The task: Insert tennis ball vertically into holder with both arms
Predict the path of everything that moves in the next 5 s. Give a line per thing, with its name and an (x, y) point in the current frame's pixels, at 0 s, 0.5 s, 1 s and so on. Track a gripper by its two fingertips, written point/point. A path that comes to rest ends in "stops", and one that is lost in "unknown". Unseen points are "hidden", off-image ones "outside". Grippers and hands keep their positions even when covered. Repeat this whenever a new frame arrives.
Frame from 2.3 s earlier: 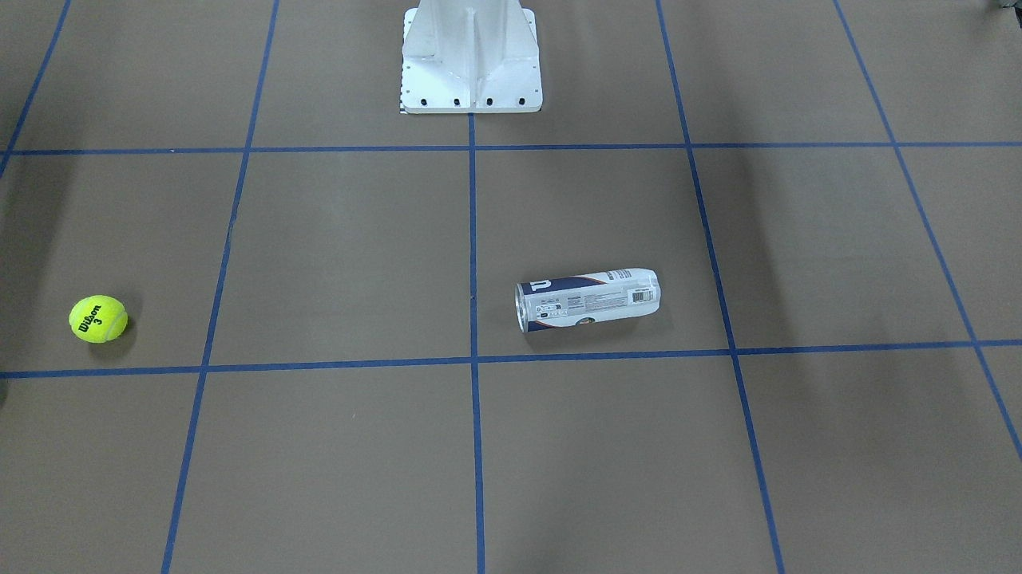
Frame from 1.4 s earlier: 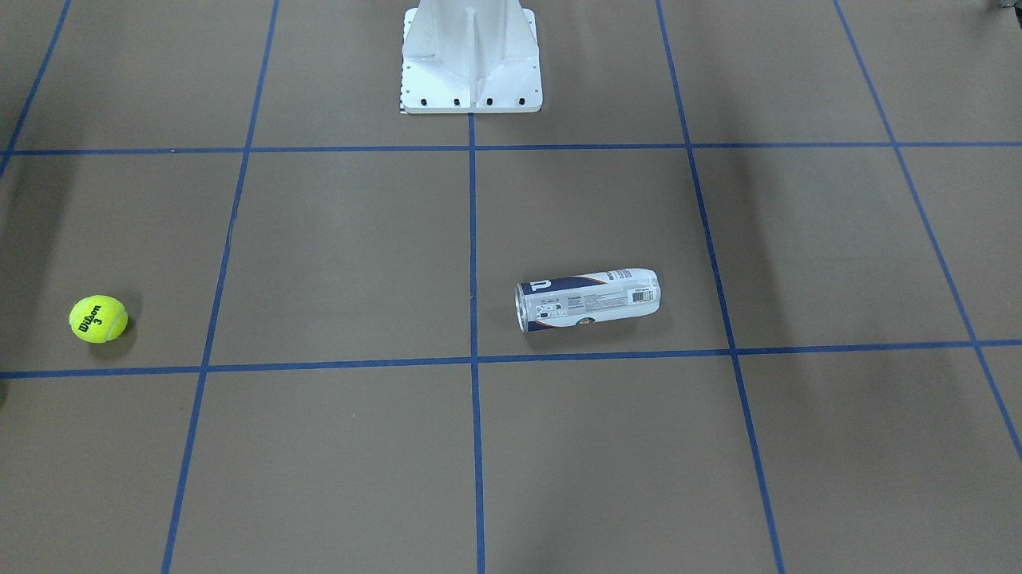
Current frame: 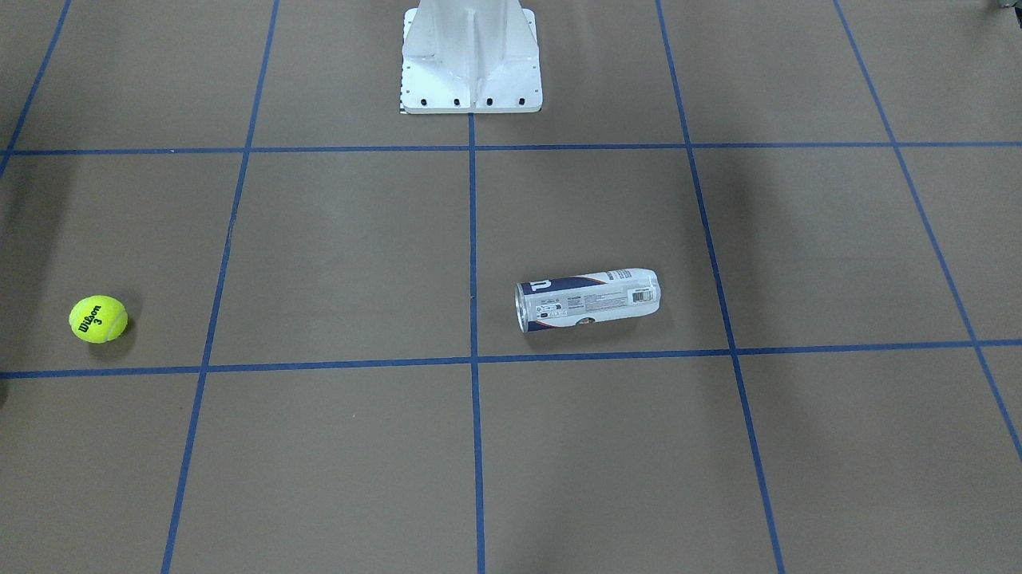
robot's left gripper: outside outside/(1010, 284) (899, 366)/(839, 304) (697, 340)/(664, 271) (568, 322)/(550, 264) (531, 309)/(519, 257) (534, 321)/(522, 271) (539, 330)/(527, 282) stops

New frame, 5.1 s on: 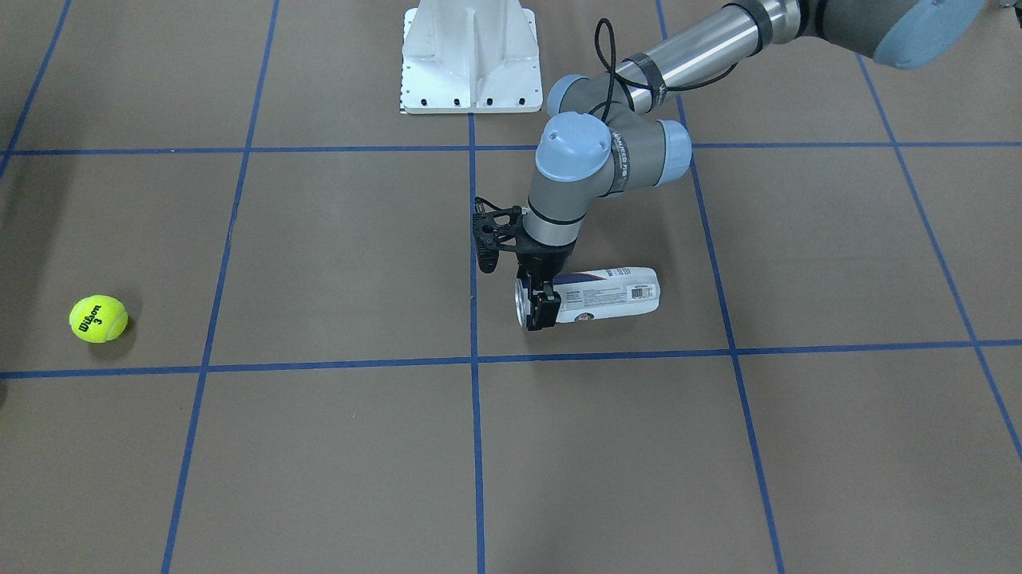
white tennis ball can: (588, 297) (579, 294) (569, 291) (541, 273) (479, 235) (423, 204) (425, 222) (430, 240) (449, 257) (469, 274) (472, 274)
robot's left gripper: (533, 328)/(522, 284) (530, 328)/(520, 287) (517, 324)/(509, 288) (477, 299)/(469, 262) (413, 251)/(398, 210) (376, 205)/(357, 157) (380, 217)/(360, 165) (426, 240)/(403, 192) (467, 273)/(436, 228) (471, 278)/(439, 237) (461, 269)/(431, 229)

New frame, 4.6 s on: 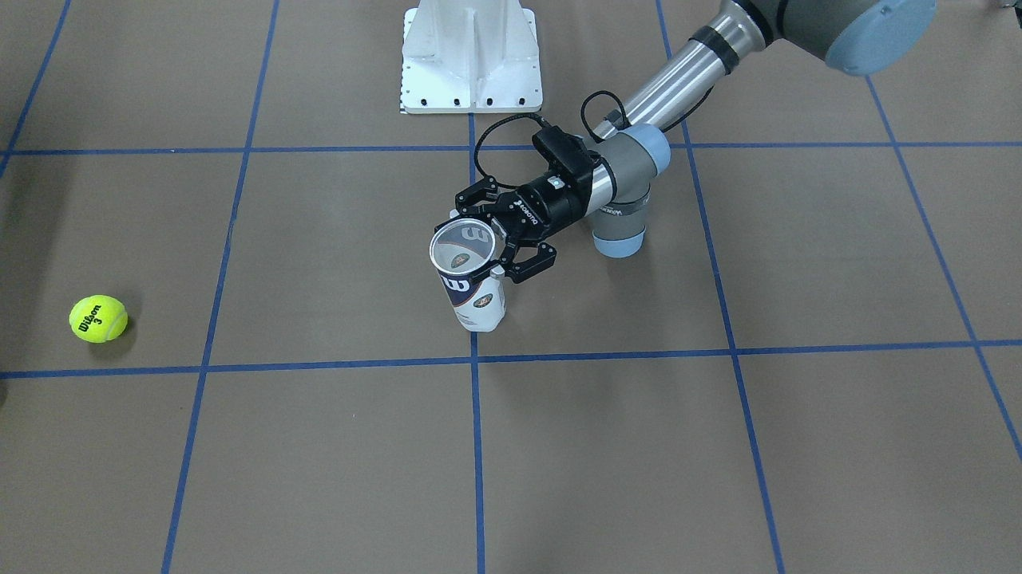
white tennis ball can: (471, 276) (472, 274) (473, 272) (476, 271) (485, 272) (491, 273) (491, 272) (485, 271) stops
robot's left gripper: (469, 277)/(437, 236) (461, 269)/(431, 229) (461, 270)/(431, 230) (477, 276)/(439, 227) (488, 283)/(449, 234) (505, 292)/(465, 244) (500, 289)/(462, 241) (487, 283)/(452, 237) (483, 280)/(451, 238) stops
robot's right gripper: outside outside outside outside outside outside outside outside outside outside (30, 296)/outside

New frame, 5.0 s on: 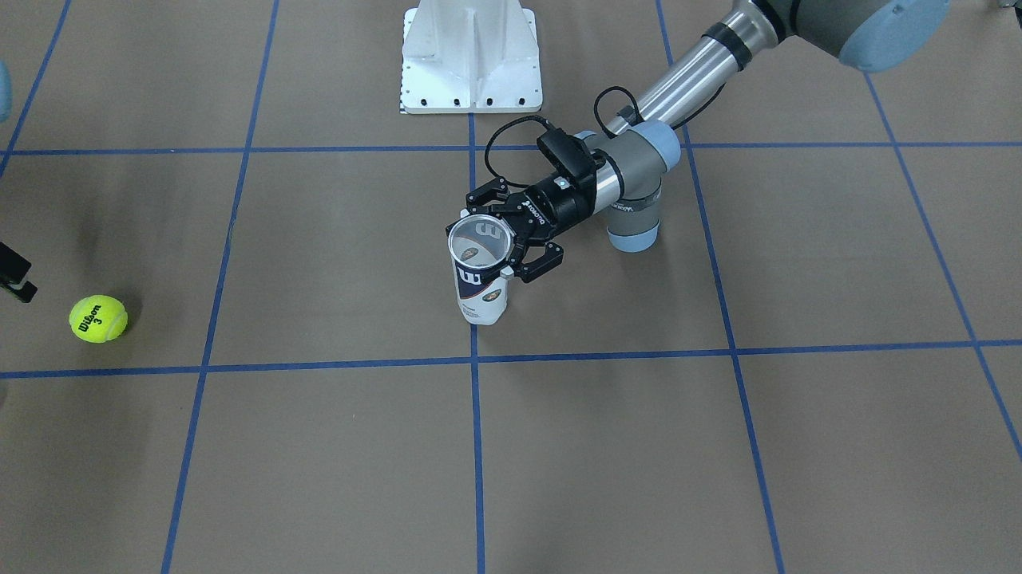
yellow Wilson tennis ball: (97, 319) (97, 319) (97, 319) (97, 319) (98, 319) (114, 312) (131, 304) (229, 276) (353, 239) (428, 217) (446, 212)
robot's right gripper: (28, 296)/outside (83, 308)/(18, 309) (114, 311)/(50, 314) (121, 312)/(57, 315) (121, 314)/(60, 316) (126, 315)/(81, 318) (156, 302)/(112, 305) (258, 283)/(212, 278) (399, 235)/(350, 225) (471, 227)/(421, 214) (484, 222)/(435, 210)

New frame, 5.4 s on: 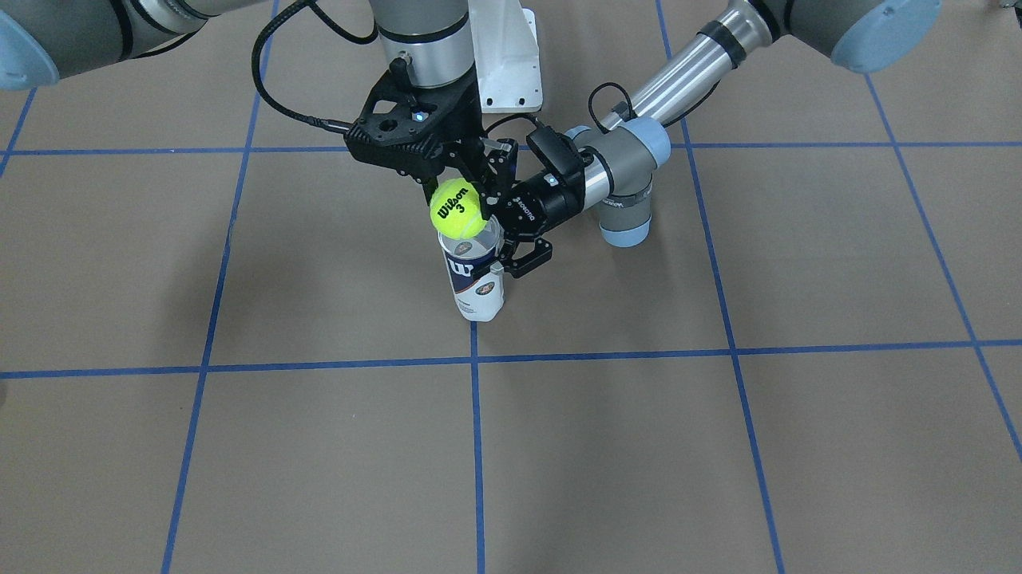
yellow Wilson tennis ball: (460, 209) (469, 250) (477, 292) stops
robot's right gripper: (487, 217)/(439, 205) (490, 216)/(438, 203) (499, 212)/(430, 196) (474, 227)/(403, 213) (318, 298)/(237, 288) (83, 351)/outside outside outside outside outside outside

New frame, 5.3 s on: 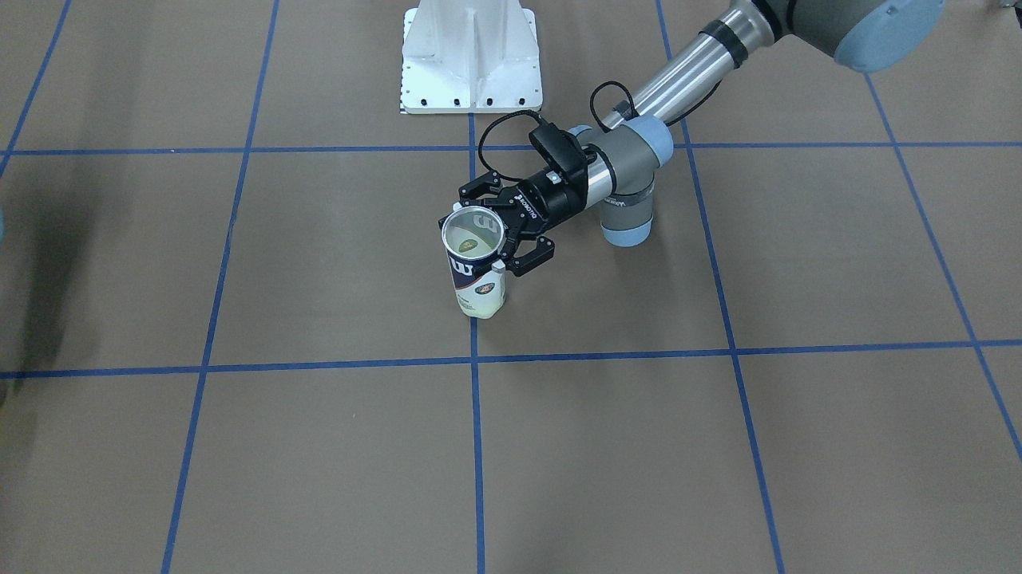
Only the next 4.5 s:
yellow tennis ball: hidden hidden (2, 423) (113, 365) (268, 286) (371, 230) (407, 201) (439, 179) (446, 190) (452, 199)
robot's right gripper: outside outside (8, 413)/outside (81, 389)/(36, 390) (274, 298)/(238, 300) (433, 205)/(398, 218) (459, 185)/(423, 200) (467, 177)/(426, 184) (468, 189)/(425, 190) (480, 204)/(437, 202)

